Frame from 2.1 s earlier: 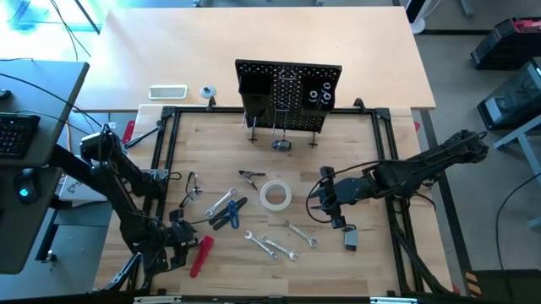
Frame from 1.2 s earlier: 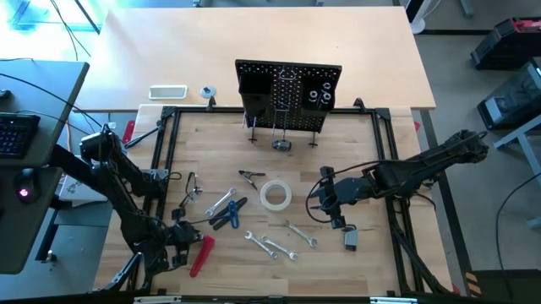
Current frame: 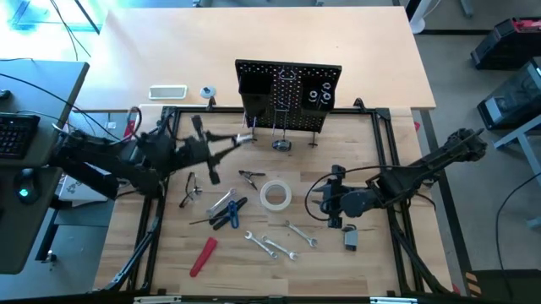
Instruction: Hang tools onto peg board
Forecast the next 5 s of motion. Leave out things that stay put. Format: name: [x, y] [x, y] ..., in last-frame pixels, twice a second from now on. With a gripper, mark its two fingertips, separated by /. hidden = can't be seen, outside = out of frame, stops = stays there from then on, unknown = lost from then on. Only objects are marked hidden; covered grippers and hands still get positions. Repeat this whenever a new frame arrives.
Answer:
steel bolt: [245, 139] [272, 103] [289, 88] [302, 76] [303, 78] [304, 82] [305, 84] [308, 86] [319, 90] [316, 99] [315, 101]
robot's left gripper: [238, 136]/[240, 142] [267, 99]/[269, 106] [287, 75]/[289, 82] [299, 72]/[300, 78] [301, 73]/[302, 80] [305, 78]/[306, 84] stops
robot's right gripper: [312, 200]/[313, 191] [310, 196]/[312, 187] [308, 195]/[310, 187] [303, 197]/[305, 189] [303, 195]/[305, 187] stops

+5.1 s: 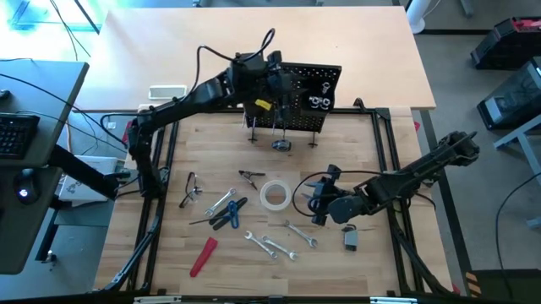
robot's left gripper: [305, 79]/[306, 88] [278, 98]/[278, 107] [246, 159]/[244, 167] [255, 211]/[252, 218] [259, 228]/[256, 234] [265, 235]/[260, 243] [271, 236]/[266, 246] [271, 235]/[269, 241] stops
robot's right gripper: [302, 193]/[305, 185] [304, 200]/[306, 191] [306, 215]/[307, 207] [303, 230]/[303, 222] [288, 241]/[287, 232] [273, 251]/[273, 241] [274, 248]/[275, 236] [277, 245]/[278, 235] [281, 237]/[281, 235] [278, 235]/[278, 234] [275, 232]/[275, 231]

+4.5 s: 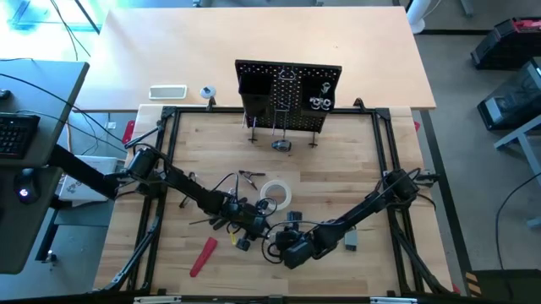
silver combination wrench: hidden hidden hidden hidden hidden hidden hidden [284, 225] [274, 218] [265, 215] [265, 218]
robot's left gripper: [271, 230]/[268, 237] [272, 231]/[269, 238] [271, 233]/[269, 237] [269, 235]/[269, 236] [269, 236]/[268, 237] [268, 231]/[267, 231] [266, 214]/[266, 215] [261, 209]/[260, 209] [260, 214]/[260, 214] stops
robot's right gripper: [278, 235]/[278, 234] [275, 232]/[275, 231] [276, 232]/[276, 230] [275, 231]/[275, 230] [279, 226]/[279, 226] [287, 229]/[287, 227] [287, 235]/[290, 225] [280, 225]/[283, 215] [272, 224]/[273, 214] [270, 227]/[271, 218] [269, 232]/[269, 224]

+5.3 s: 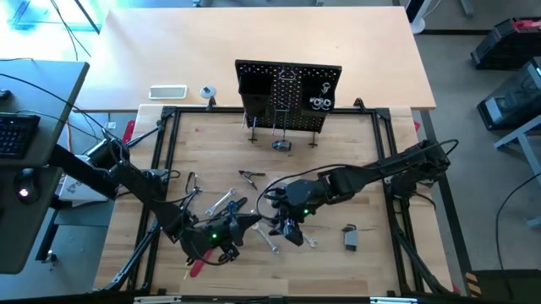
silver combination wrench: [267, 219] [270, 217] [270, 215] [280, 212] [308, 192] [320, 171] [350, 139] [342, 142] [335, 145] [327, 144] [322, 130]
robot's left gripper: [261, 217]/[261, 217] [262, 215]/[262, 214] [264, 208]/[262, 207] [256, 186]/[255, 189] [248, 161]/[250, 174] [255, 156]/[255, 170] [258, 146]/[258, 160] [258, 144]/[257, 158] [261, 147]/[260, 160] [266, 152]/[265, 165] [265, 149]/[264, 162]
robot's right gripper: [270, 234]/[270, 226] [271, 229]/[271, 228] [270, 224]/[270, 223] [281, 219]/[281, 219] [306, 196]/[306, 196] [320, 174]/[320, 174] [345, 144]/[345, 144] [355, 145]/[355, 145] [334, 156]/[334, 156] [321, 143]/[321, 143] [316, 132]/[316, 132]

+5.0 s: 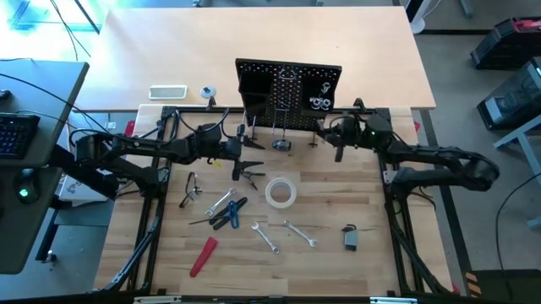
robot's left gripper: [265, 149]/[264, 162] [265, 149]/[264, 162] [265, 149]/[264, 162] [264, 150]/[263, 163] [265, 150]/[263, 163] [265, 149]/[264, 162] [265, 149]/[263, 162] [263, 152]/[262, 165] [256, 169]/[253, 181] [250, 194]/[245, 206] [255, 214]/[250, 226]
robot's right gripper: [316, 132]/[316, 132] [311, 128]/[311, 128] [308, 127]/[308, 127] [315, 127]/[315, 127] [316, 126]/[316, 125] [315, 124]/[316, 124] [315, 121]/[315, 119] [314, 122]/[317, 117] [323, 123]/[326, 116] [318, 148]/[319, 139] [316, 183]/[315, 173]

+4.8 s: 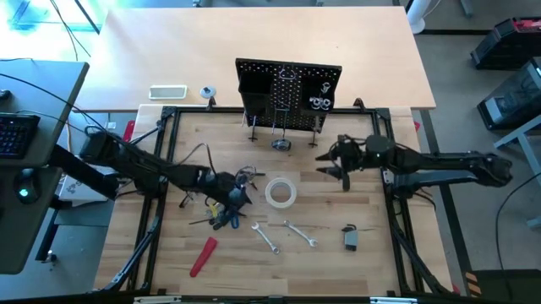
silver combination wrench: [265, 238] [265, 238] [265, 238] [265, 238] [265, 238] [265, 238] [265, 238] [265, 238] [268, 235] [274, 231] [278, 231]
robot's left gripper: [252, 205]/[247, 216] [257, 221]/[251, 232] [256, 220]/[253, 226] [254, 226]/[253, 227] [254, 227]/[253, 229] [252, 236]/[251, 237] [254, 237]/[250, 241] [258, 232]/[253, 238] [260, 235]/[255, 240] [270, 236]/[265, 241] [273, 228]/[269, 233]
robot's right gripper: [316, 169]/[315, 160] [318, 199]/[317, 190] [306, 218]/[305, 209] [286, 245]/[284, 235] [281, 254]/[279, 244] [281, 262]/[280, 251] [274, 266]/[274, 260] [275, 257]/[275, 253] [277, 253]/[277, 249] [278, 253]/[278, 253] [278, 255]/[278, 255]

